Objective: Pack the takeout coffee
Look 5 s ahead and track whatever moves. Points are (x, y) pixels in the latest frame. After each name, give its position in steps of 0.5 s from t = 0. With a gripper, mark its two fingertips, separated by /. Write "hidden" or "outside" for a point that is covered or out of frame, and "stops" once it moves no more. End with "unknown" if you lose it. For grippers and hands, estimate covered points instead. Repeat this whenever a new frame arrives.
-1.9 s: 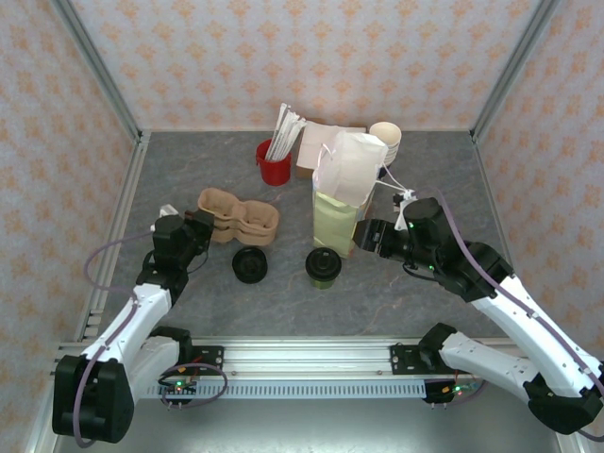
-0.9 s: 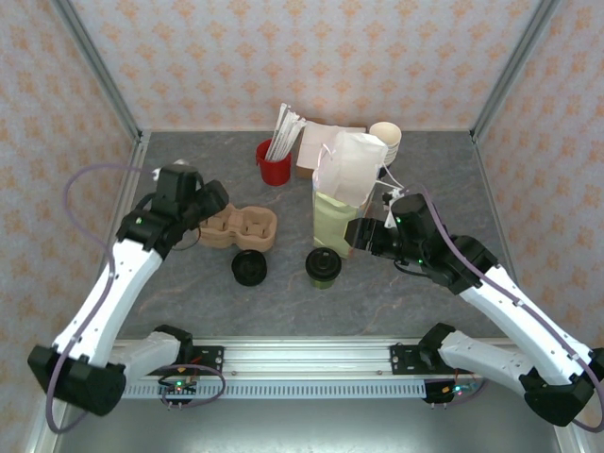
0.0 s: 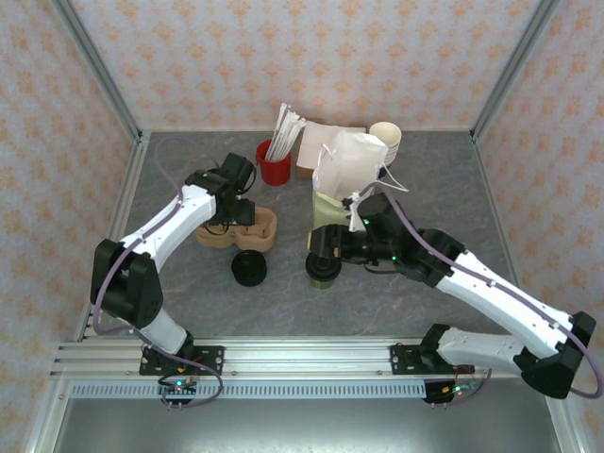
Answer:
brown pulp cup carrier: (237, 225) (237, 225) (238, 222) (239, 220) (240, 217) (241, 205) (247, 187) (265, 183) (273, 184) stops
robot's left gripper: (223, 219)/(246, 219) (229, 219)/(243, 219) (231, 217)/(242, 217) (233, 212)/(243, 212) (233, 212)/(243, 211) (230, 198)/(240, 198) (230, 182)/(240, 181) (252, 180)/(261, 181) (262, 179)/(271, 180) stops
robot's right gripper: (310, 241)/(327, 245) (287, 241)/(304, 246) (285, 237)/(302, 242) (286, 236)/(303, 241) (285, 234)/(303, 240) (286, 233)/(304, 238) (296, 188)/(314, 193) (312, 163)/(332, 163) (308, 181)/(323, 179) (310, 180)/(319, 179) (315, 179)/(315, 179)

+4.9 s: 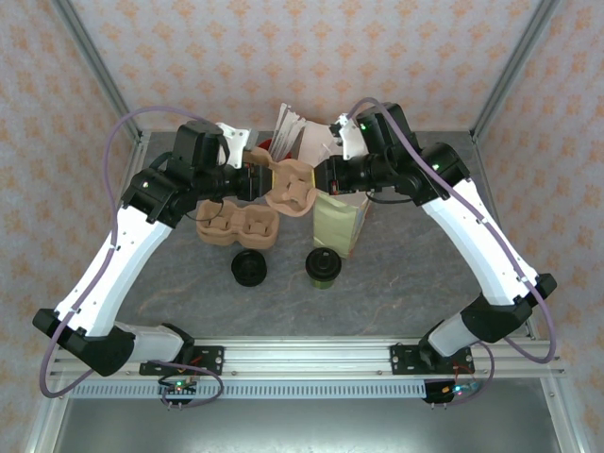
brown pulp cup carrier: (276, 182) (282, 179) (283, 179) (285, 179) (286, 179) (291, 173) (297, 156) (306, 145) (334, 147) (364, 159) (379, 179)
green and white paper bag: (344, 193) (344, 193) (344, 193) (344, 193) (344, 193) (344, 193) (344, 193) (344, 193) (363, 192) (386, 204) (389, 218)
robot's left gripper: (263, 176)/(272, 177) (262, 171)/(283, 176) (270, 170)/(290, 178) (273, 166)/(291, 174) (277, 168)/(293, 175) (277, 163)/(292, 169) (275, 145)/(292, 150) (296, 136)/(312, 142) (319, 135)/(334, 142) (353, 146)/(366, 154) (381, 166)/(388, 176)
robot's right gripper: (313, 180)/(316, 180) (320, 176)/(320, 176) (322, 175)/(322, 175) (324, 176)/(324, 176) (325, 175)/(325, 175) (346, 166)/(365, 167) (382, 166)/(407, 173) (371, 176)/(392, 183) (385, 177)/(385, 177) (425, 183)/(425, 183) (417, 200)/(417, 200)

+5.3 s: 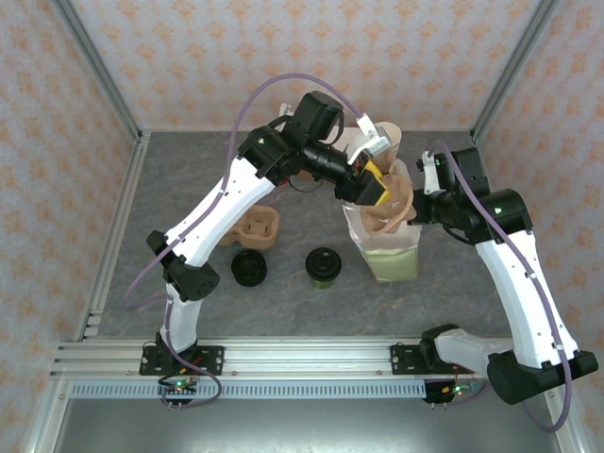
brown pulp cup carrier: (384, 193) (382, 201) (380, 205) (379, 210) (380, 214) (381, 220) (383, 223) (384, 225) (386, 230) (388, 235) (390, 238)
green and white paper bag: (385, 222) (382, 220) (380, 221) (377, 219) (377, 219) (378, 222) (381, 223) (384, 223) (386, 227) (390, 233) (391, 235)
robot's left gripper: (385, 184)/(389, 195) (385, 197)/(388, 208) (378, 199)/(382, 209) (375, 199)/(380, 210) (375, 203)/(380, 215) (377, 217)/(382, 229) (379, 213)/(384, 226) (378, 217)/(383, 231) (378, 219)/(382, 233) (386, 230)/(388, 244) (387, 234)/(389, 249)

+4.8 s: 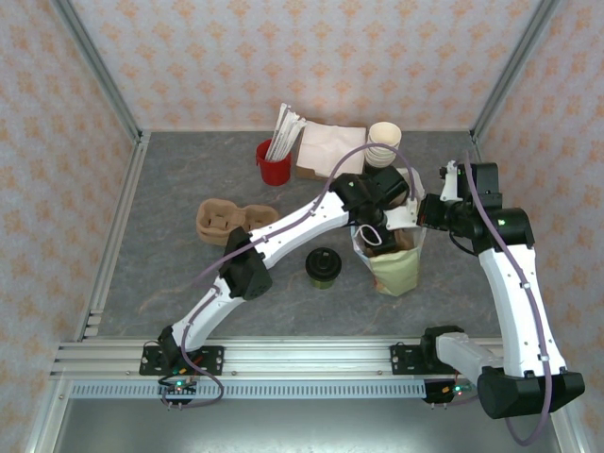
brown pulp cup carrier: (389, 237) (391, 239) (392, 242) (392, 242) (393, 240) (392, 230) hidden (404, 228) (394, 233) (387, 237) (389, 235)
green and white paper bag: (391, 235) (392, 236) (392, 236) (392, 236) (395, 231) (394, 215) (379, 219) (405, 213) (397, 219) (392, 223) (393, 222)
robot's left gripper: (387, 232)/(389, 246) (387, 234)/(390, 249) (389, 239)/(392, 253) (390, 239)/(393, 255) (389, 237)/(395, 258) (387, 219)/(398, 247) (387, 193)/(402, 224) (384, 172)/(410, 196) (330, 126)/(361, 140) (310, 123)/(341, 137) (305, 128)/(337, 140)
robot's right gripper: (423, 209)/(423, 209) (423, 209)/(423, 209) (424, 209)/(424, 209) (424, 209)/(424, 209) (424, 209)/(424, 209) (430, 200)/(430, 200) (430, 203)/(430, 203) (429, 206)/(429, 206) (416, 202)/(428, 213) (433, 177)/(457, 193) (424, 202)/(437, 209)

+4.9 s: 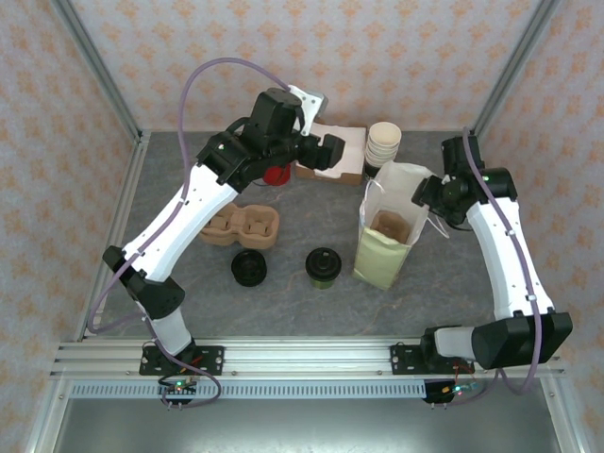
brown pulp cup carrier: (387, 237) (396, 226) (383, 226) (386, 231) (388, 237) (392, 237) (394, 239) stops
robot's left gripper: (305, 131)/(337, 143) (304, 134)/(336, 145) (305, 137)/(337, 149) (299, 158)/(331, 168) (290, 225)/(320, 238) (298, 242)/(327, 256) (299, 248)/(331, 261) (309, 257)/(340, 270) stops
robot's right gripper: (422, 199)/(443, 210) (432, 196)/(432, 196) (422, 203)/(422, 203) (418, 203)/(418, 203) (422, 208)/(422, 208) (428, 209)/(428, 209) stops

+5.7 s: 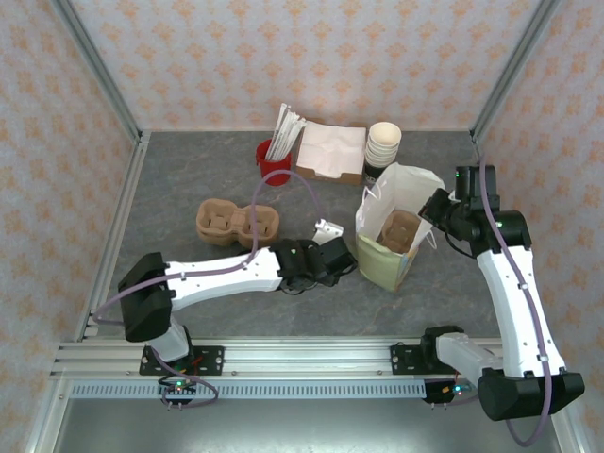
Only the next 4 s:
brown pulp cup carrier: (395, 236) (381, 229) (357, 230) (352, 231) (347, 232) (342, 233) (341, 233) (338, 234) (331, 236)
green and white paper bag: (396, 225) (385, 217) (360, 219) (354, 220) (348, 221) (342, 222) (340, 222) (338, 223) (334, 226)
green coffee cup with black lid: (329, 263) (311, 216) (314, 187) (325, 187) (336, 186) (346, 186) (345, 192) (344, 196) hidden
robot's left gripper: (310, 253)/(334, 262) (291, 210)/(320, 218) (286, 181)/(318, 191) (326, 182)/(356, 193) (327, 182)/(355, 191) (330, 175)/(356, 185) (327, 180)/(353, 190) (331, 187)/(355, 197) (328, 197)/(350, 208)
robot's right gripper: (431, 209)/(431, 209) (422, 204)/(422, 204) (395, 201)/(395, 201) (374, 202)/(374, 202) (384, 195)/(393, 207) (380, 167)/(392, 179) (380, 188)/(392, 200) (373, 193)/(373, 193) (368, 194)/(368, 194)

